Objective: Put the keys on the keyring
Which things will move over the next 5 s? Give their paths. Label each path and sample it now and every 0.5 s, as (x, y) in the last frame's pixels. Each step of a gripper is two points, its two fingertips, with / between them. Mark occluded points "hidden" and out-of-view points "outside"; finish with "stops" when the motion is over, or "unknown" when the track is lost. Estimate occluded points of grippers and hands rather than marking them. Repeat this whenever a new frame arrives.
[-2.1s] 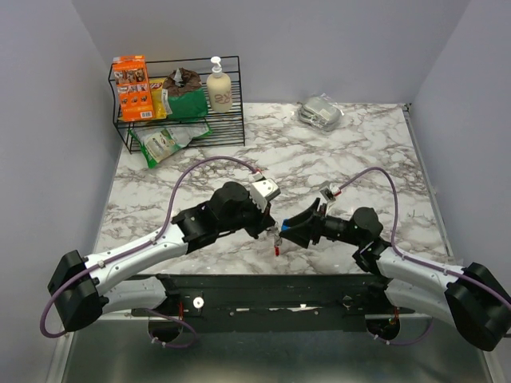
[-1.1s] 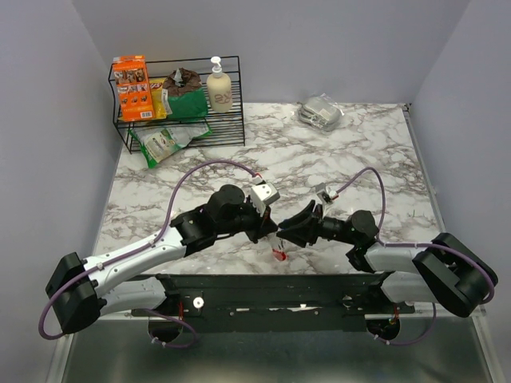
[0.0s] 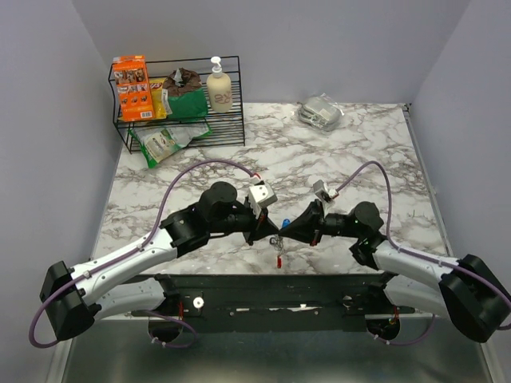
keyring with red tag: (278, 249) (281, 251) (283, 253) (284, 255) (283, 257) (283, 258) (282, 256) (274, 245) (258, 235) stops
robot's left gripper: (279, 231)/(279, 231) (277, 240)/(278, 242) (276, 235)/(278, 244) (282, 237)/(283, 242) (285, 240)/(285, 240) (287, 241)/(287, 241) (283, 243)/(283, 243) (275, 228)/(275, 228) (256, 218)/(256, 218) (250, 217)/(250, 217) (250, 218)/(250, 218)
robot's right gripper: (278, 231)/(278, 231) (281, 233)/(281, 233) (283, 237)/(283, 237) (285, 239)/(285, 239) (285, 240)/(285, 240) (287, 240)/(287, 240) (289, 237)/(290, 217) (292, 211)/(304, 192) (286, 208)/(300, 198) (280, 228)/(289, 223) (283, 232)/(288, 229)

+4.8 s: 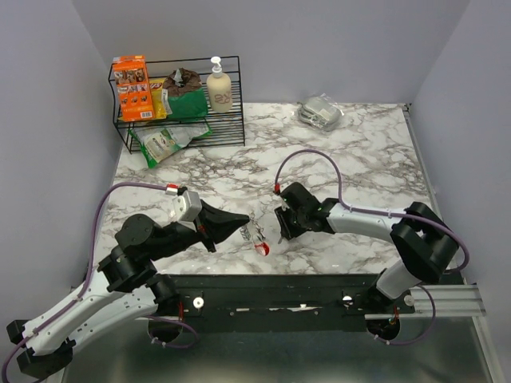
keyring with red tag: (255, 236) (253, 235) (252, 237) (255, 240) (255, 239) (256, 239) (255, 241) (256, 244) (264, 249) (270, 252) (273, 253)
key with blue tag: (283, 231) (279, 231) (279, 228) (279, 227) (279, 227) (280, 227) (282, 223) (284, 220) (287, 230) (283, 241) (283, 242)
robot's left gripper: (250, 217)/(250, 217) (250, 218)/(250, 218) (250, 220)/(250, 220) (251, 221)/(251, 221) (253, 222)/(253, 222) (254, 223)/(254, 223) (252, 224)/(252, 224) (253, 227)/(253, 227) (264, 234)/(264, 234) (271, 236)/(271, 236) (275, 236)/(275, 236)
robot's right gripper: (283, 234)/(290, 230) (284, 228)/(284, 228) (283, 223)/(285, 221) (281, 233)/(290, 227) (282, 232)/(289, 227) (284, 227)/(285, 226) (284, 220)/(284, 220) (282, 214)/(282, 214) (285, 226)/(285, 226) (283, 234)/(283, 234) (283, 236)/(283, 236)

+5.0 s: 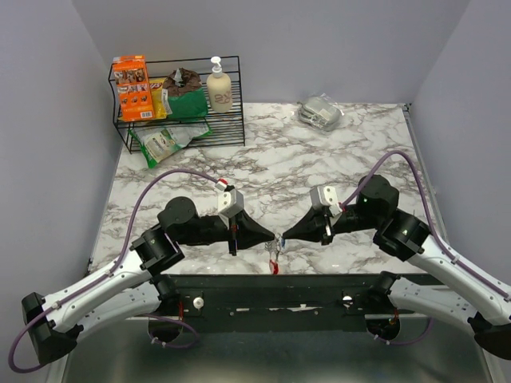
keyring with red tag: (273, 253) (276, 254) (279, 255) (280, 255) (280, 259) (279, 262) (279, 263) (279, 266) (279, 258) (272, 254) (263, 246)
key with blue tag: (283, 242) (282, 243) (283, 243) (286, 243) (283, 243) (283, 244) (282, 243) (279, 246) (284, 281) (315, 303) (315, 303)
robot's left gripper: (275, 236)/(275, 236) (276, 237)/(276, 237) (278, 238)/(278, 238) (279, 240)/(279, 240) (280, 242)/(280, 242) (281, 245)/(281, 245) (280, 246)/(280, 246) (276, 247)/(276, 247) (275, 241)/(275, 241) (271, 237)/(271, 237) (255, 226)/(255, 226)
robot's right gripper: (283, 236)/(283, 236) (282, 235)/(282, 235) (282, 232)/(282, 232) (280, 232)/(280, 232) (279, 233)/(279, 233) (277, 236)/(277, 236) (275, 235)/(274, 233) (273, 239)/(266, 217) (279, 223)/(278, 188) (281, 216)/(291, 192) (299, 252)/(315, 249)

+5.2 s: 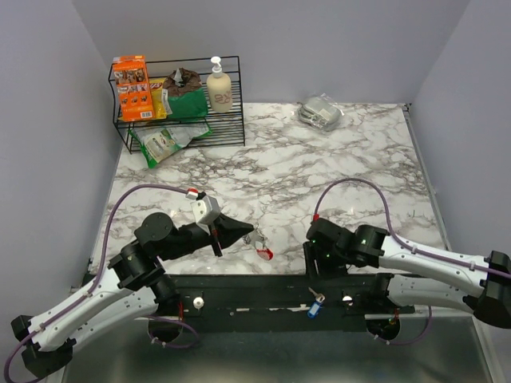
keyring with red tag: (259, 243) (255, 247) (254, 249) (252, 250) (255, 249) (257, 248) (260, 248) (265, 247) (270, 244) (269, 244) (266, 246)
key with blue tag: (315, 303) (315, 303) (313, 304) (311, 304) (298, 268) (293, 237) (298, 223) stops
robot's left gripper: (254, 227)/(254, 227) (253, 231)/(253, 231) (248, 233)/(248, 233) (249, 233)/(249, 233) (254, 232)/(254, 232) (256, 232)/(256, 232) (259, 231)/(259, 231) (263, 230)/(263, 230) stops
robot's right gripper: (306, 279)/(324, 276) (308, 304)/(326, 304) (305, 308)/(319, 310) (314, 306)/(314, 306) (303, 260)/(303, 260) (299, 226)/(324, 228) (301, 217)/(317, 218) (298, 212)/(306, 212) (299, 214)/(307, 214) (302, 221)/(305, 221) (301, 216)/(301, 216)

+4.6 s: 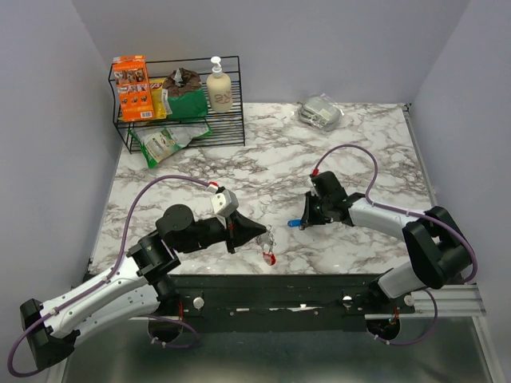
robot's right gripper: (302, 221)/(304, 221) (301, 215)/(301, 215) (295, 215)/(305, 214) (293, 224)/(302, 222) (296, 223)/(300, 223) (291, 219)/(303, 216) (291, 224)/(304, 219) (293, 228)/(305, 224) (293, 230)/(304, 226) (295, 230)/(303, 227) (300, 229)/(300, 229)

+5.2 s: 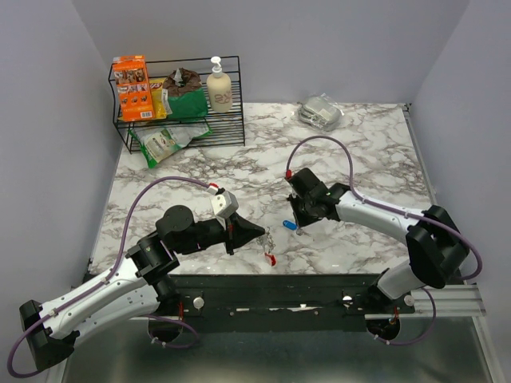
key with blue tag: (293, 227) (293, 227) hidden (291, 226) (289, 222) (293, 219) (285, 216) (280, 228) (279, 236) stops
robot's right gripper: (298, 223)/(298, 223) (287, 228)/(298, 222) (292, 231)/(300, 226) (296, 230)/(297, 230) (297, 222)/(297, 222) (296, 214)/(296, 214) (286, 213)/(286, 213) (282, 225)/(282, 225) (282, 234)/(282, 234) stops

